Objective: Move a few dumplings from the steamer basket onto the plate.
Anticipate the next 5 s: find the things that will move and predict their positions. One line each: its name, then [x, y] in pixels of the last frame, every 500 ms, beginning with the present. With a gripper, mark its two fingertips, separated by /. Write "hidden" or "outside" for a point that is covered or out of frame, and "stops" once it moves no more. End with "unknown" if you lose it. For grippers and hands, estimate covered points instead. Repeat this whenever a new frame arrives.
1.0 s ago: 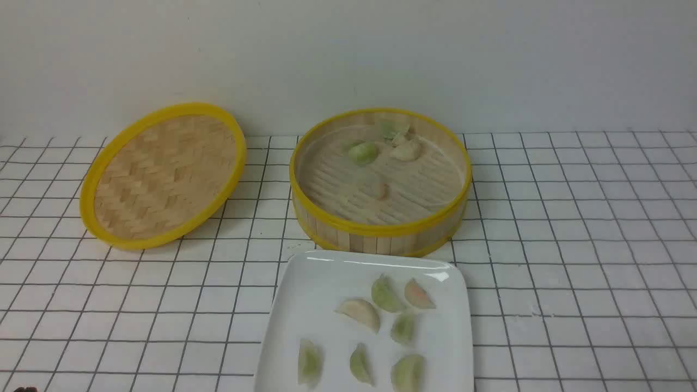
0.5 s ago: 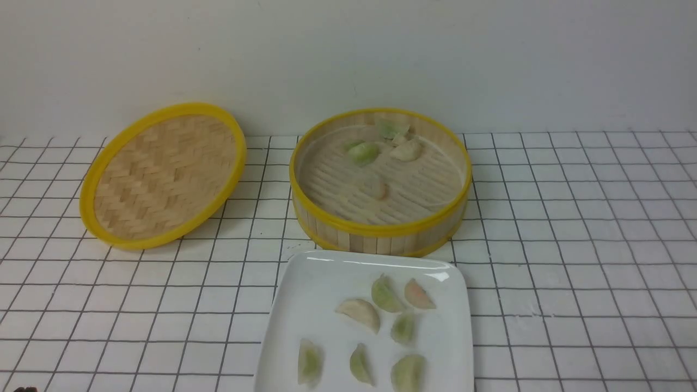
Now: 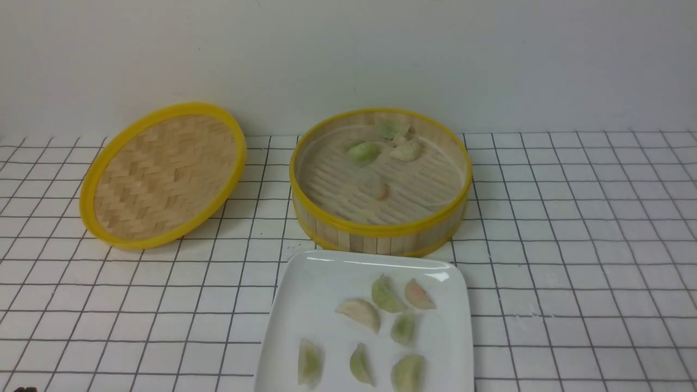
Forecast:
pink dumpling: [376, 188] [376, 188] [376, 188] [376, 188] hidden hidden hidden [333, 342] stops
robot's right gripper: outside outside [652, 184]/[653, 184] [414, 143]/[416, 143] [368, 179]/[388, 173] [372, 176]/[383, 172] [381, 285]/[395, 279] [352, 282]/[384, 259] [388, 134]/[419, 122] [388, 151]/[415, 137] [405, 157]/[430, 145]

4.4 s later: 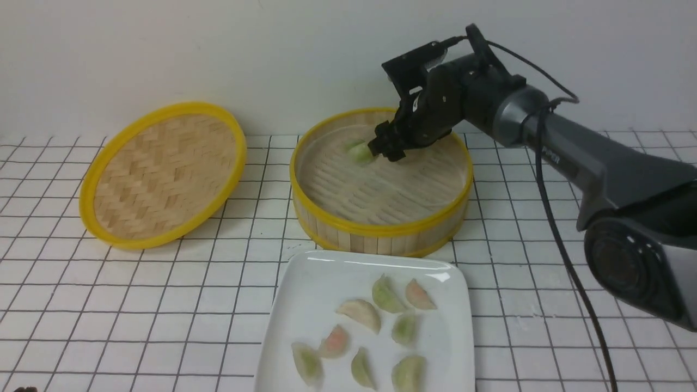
cream dumpling: hidden hidden [431, 164] [432, 302] [401, 337] [389, 351] stops
robot's right gripper: [387, 148]/[414, 135] [400, 155]/[425, 144] [413, 133]/[442, 122] [410, 308]/[442, 294] [371, 340]/[414, 318] [478, 192]/[482, 189] outside outside outside outside outside

